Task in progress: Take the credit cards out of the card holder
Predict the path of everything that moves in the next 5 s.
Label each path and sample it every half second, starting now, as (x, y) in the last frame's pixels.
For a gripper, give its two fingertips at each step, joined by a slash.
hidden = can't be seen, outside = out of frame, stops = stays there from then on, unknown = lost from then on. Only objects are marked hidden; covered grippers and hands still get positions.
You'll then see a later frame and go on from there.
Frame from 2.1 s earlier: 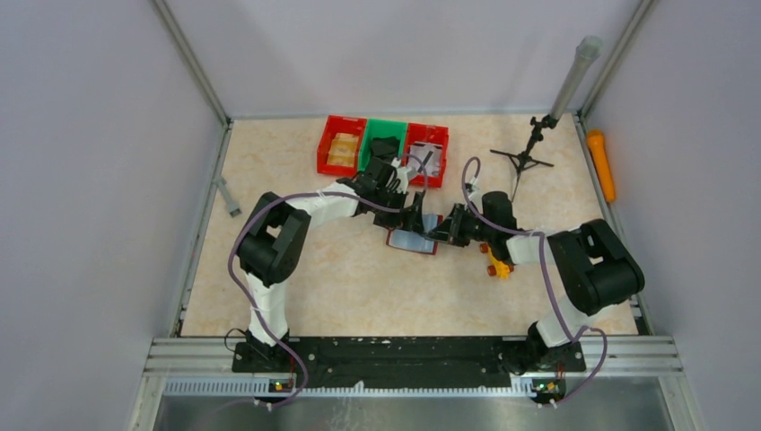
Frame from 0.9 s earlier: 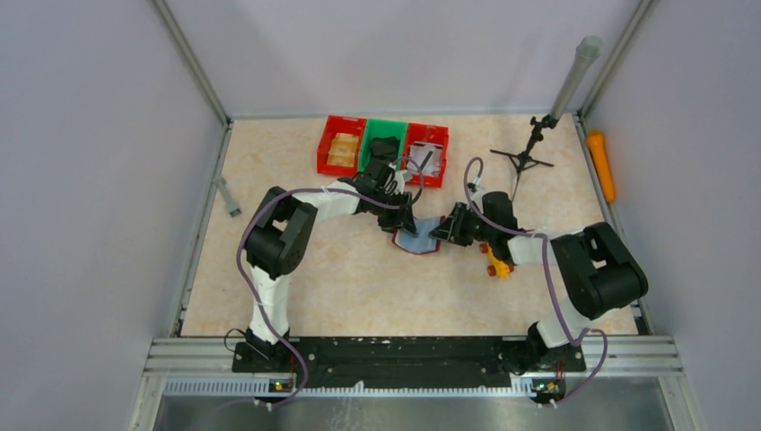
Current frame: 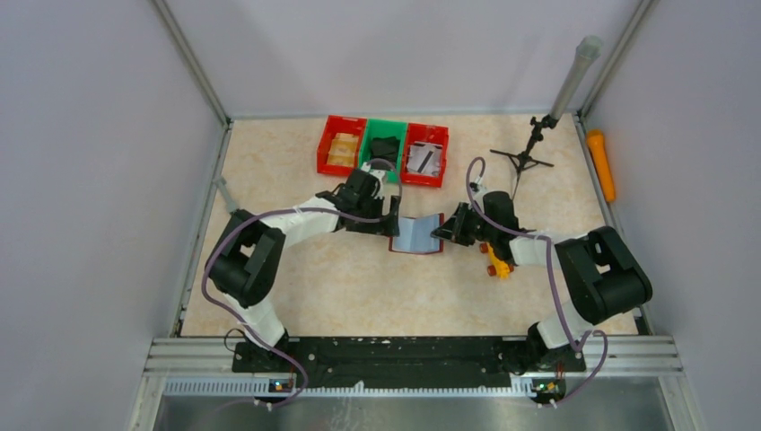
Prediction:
robot's left gripper: (370, 230)/(398, 234) (398, 229)/(414, 236) (411, 235)/(434, 253) (404, 236)/(423, 248) (401, 235)/(413, 239) (378, 228)/(394, 230) (390, 226)/(401, 228) (409, 234)/(430, 241) (409, 237)/(428, 244) (417, 241)/(423, 242) (414, 240)/(416, 241)

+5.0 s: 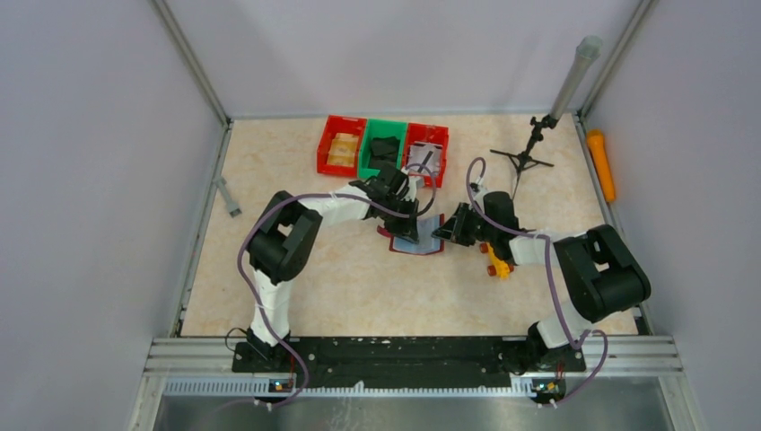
robot's left gripper: (414, 240)/(416, 241) (414, 240)/(416, 240) (413, 240)/(416, 240) (413, 240)/(416, 241) (413, 240)/(417, 240) (406, 238)/(425, 238) (406, 238)/(426, 238) (405, 237)/(424, 239) (385, 233)/(400, 233) (384, 232)/(400, 231) (391, 231)/(404, 230)

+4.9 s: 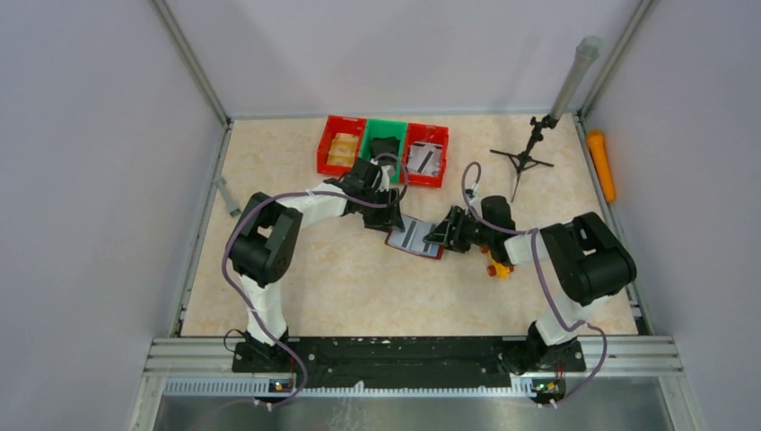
red card holder: (415, 237) (416, 228) (416, 220) (413, 219) (411, 218) (407, 221) stops
grey credit card with black stripe: (428, 240) (429, 231) (429, 224) (428, 223) (427, 223) (422, 225) (417, 228) (417, 228) (421, 226) (420, 224) (415, 223)
robot's left gripper: (390, 230)/(404, 230) (382, 234)/(402, 233) (382, 237)/(400, 234) (394, 221)/(400, 220) (390, 218)/(390, 218) (386, 219)/(386, 219) (385, 224)/(385, 224) (391, 223)/(391, 223) stops
robot's right gripper: (425, 238)/(433, 242) (428, 238)/(428, 238) (425, 223)/(425, 224) (425, 220)/(425, 220) (423, 226)/(423, 226) (422, 218)/(438, 221) (411, 217)/(417, 217) (399, 225)/(403, 225) stops

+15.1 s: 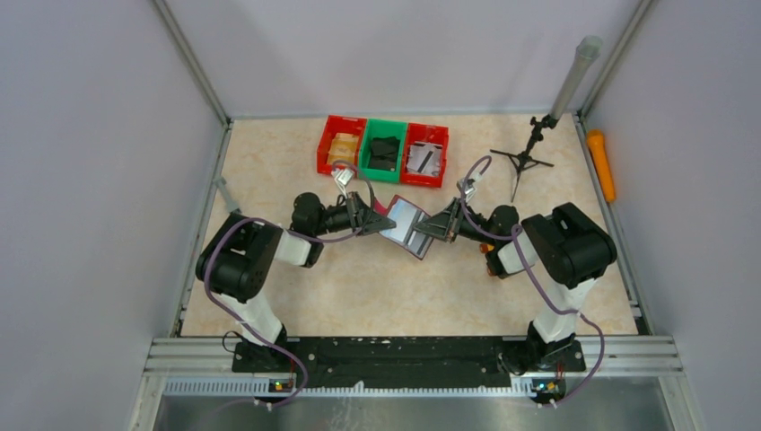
red card holder: (408, 226) (400, 221) (390, 229) (382, 236) (382, 236) (382, 236) (382, 236) (382, 236) (382, 236) (385, 234) (384, 222)
grey credit card with black stripe: (420, 232) (416, 229) (434, 209) (448, 193) hidden hidden hidden hidden hidden hidden (424, 158)
robot's left gripper: (395, 222)/(395, 222) (386, 217)/(386, 217) (369, 226)/(369, 226) (365, 232)/(365, 232) (363, 232)/(363, 232) (363, 233)/(363, 233) (364, 232)/(364, 232) (365, 232)/(365, 232) (364, 232)/(364, 232) (369, 228)/(369, 228) (378, 221)/(378, 221)
robot's right gripper: (413, 225)/(413, 225) (415, 223)/(415, 223) (433, 218)/(433, 218) (449, 194)/(449, 194) (438, 159)/(438, 159) (429, 156)/(429, 156) (419, 142)/(419, 142) (425, 144)/(425, 144) (423, 153)/(430, 141) (416, 163)/(446, 150) (416, 222)/(440, 220)

